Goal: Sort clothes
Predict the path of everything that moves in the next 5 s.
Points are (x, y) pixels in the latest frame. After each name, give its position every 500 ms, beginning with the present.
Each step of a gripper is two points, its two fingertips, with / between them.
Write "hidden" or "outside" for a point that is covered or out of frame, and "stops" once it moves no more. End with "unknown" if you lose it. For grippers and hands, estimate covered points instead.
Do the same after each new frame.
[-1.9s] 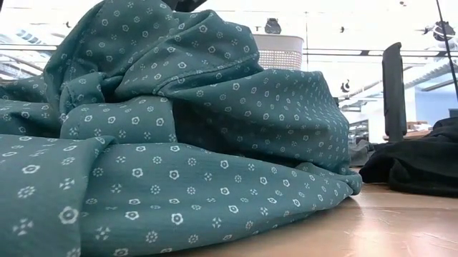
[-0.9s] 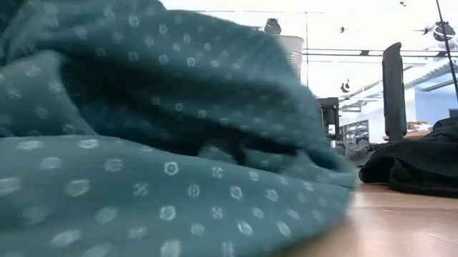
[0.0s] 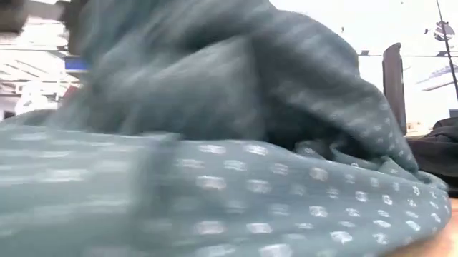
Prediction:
teal patterned garment: (218, 143) (245, 52) (245, 14) (233, 48) (221, 88) (217, 114) (231, 115) (240, 115) stops
white laundry basket: hidden (215, 101) (215, 101) (215, 101) (215, 101) (221, 101) (237, 99) (248, 98) stops
robot's left gripper: (157, 138)/(147, 140) outside outside (210, 6)/(211, 5) (192, 83)/(192, 83) (191, 127)/(191, 127) (190, 113)/(190, 112) (193, 76)/(195, 76) (193, 23)/(198, 12) outside (221, 11)/outside
robot's right gripper: outside outside outside outside (367, 3)/(352, 2) outside outside stops

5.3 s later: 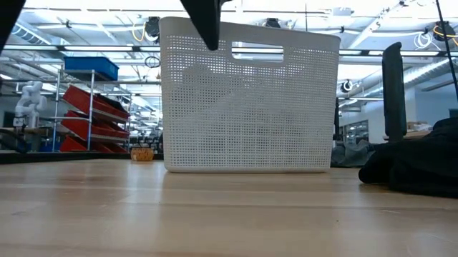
teal patterned garment: (240, 114) (235, 114) (228, 115) stops
white laundry basket: (248, 98) (244, 99) (235, 102) stops
gray Puma boxer briefs: (351, 154) (351, 154) (351, 154) (351, 154) (351, 154) (351, 154) (351, 154) (351, 155) (351, 149) (357, 112) (386, 68)
robot's left gripper: (215, 48)/(213, 47) (206, 56)/(206, 56) (202, 57)/(201, 56) outside outside outside outside outside outside outside outside
robot's right gripper: outside outside outside outside/(439, 17) outside/(435, 67) (382, 95)/(393, 97) (322, 115)/(336, 120) (321, 159)/(335, 158) (326, 149)/(327, 149) (335, 65)/(335, 65) outside

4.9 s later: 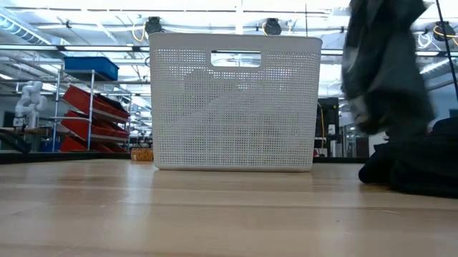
gray Puma boxer briefs: (386, 68) hidden hidden hidden hidden hidden hidden (414, 32) (362, 38) (307, 44) (242, 59)
robot's left gripper: outside outside outside outside (421, 54)/outside (447, 11)/outside outside outside outside outside outside

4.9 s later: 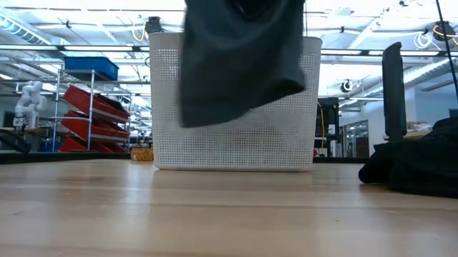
gray Puma boxer briefs: (240, 56) (249, 83) (266, 124) (277, 146) (278, 146) (275, 146) (271, 146) (268, 151) (265, 160) (265, 169) (266, 176)
robot's left gripper: outside outside outside outside (244, 13)/(245, 13) (205, 4)/(204, 2) (190, 2)/(188, 1) outside outside outside (329, 64)/(319, 69)
robot's right gripper: outside outside outside (321, 11)/(321, 11) (325, 27)/(325, 27) (324, 24)/(324, 24) outside/(280, 15) outside/(286, 19) outside outside outside

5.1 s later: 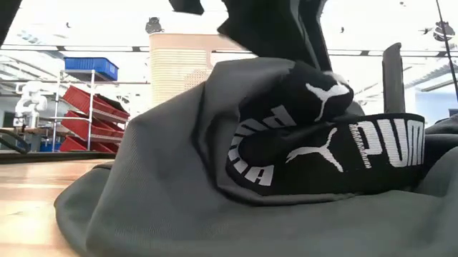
gray Puma boxer briefs: (266, 177) (268, 180) (265, 181) (265, 181) (333, 125) (322, 39) (261, 16) (239, 51) (238, 69) (239, 79) (241, 89)
robot's left gripper: (330, 81)/(318, 91) (344, 122)/(331, 139) (338, 177)/(325, 194) (316, 185)/(315, 186) (317, 34)/(317, 34) outside outside outside (225, 63)/(225, 63) (253, 83)/(253, 83) (258, 80)/(258, 80)

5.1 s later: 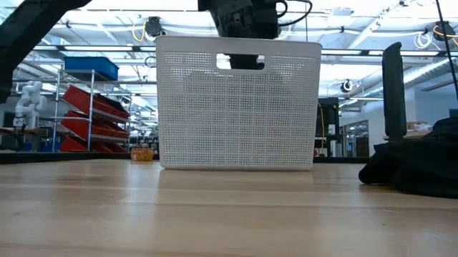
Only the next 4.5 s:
teal patterned garment: (231, 119) (228, 121) (224, 122) stops
white laundry basket: (238, 104) (234, 104) (230, 104) stops
gray Puma boxer briefs: (241, 91) (237, 94) (233, 97) stops
robot's left gripper: (258, 78)/(258, 78) (235, 78)/(235, 78) (228, 104)/(228, 104) (222, 139)/(222, 139) (222, 93)/(223, 89) (201, 27)/(202, 16) outside outside outside outside
robot's right gripper: outside outside outside outside outside outside outside outside outside (446, 129)/(457, 124)

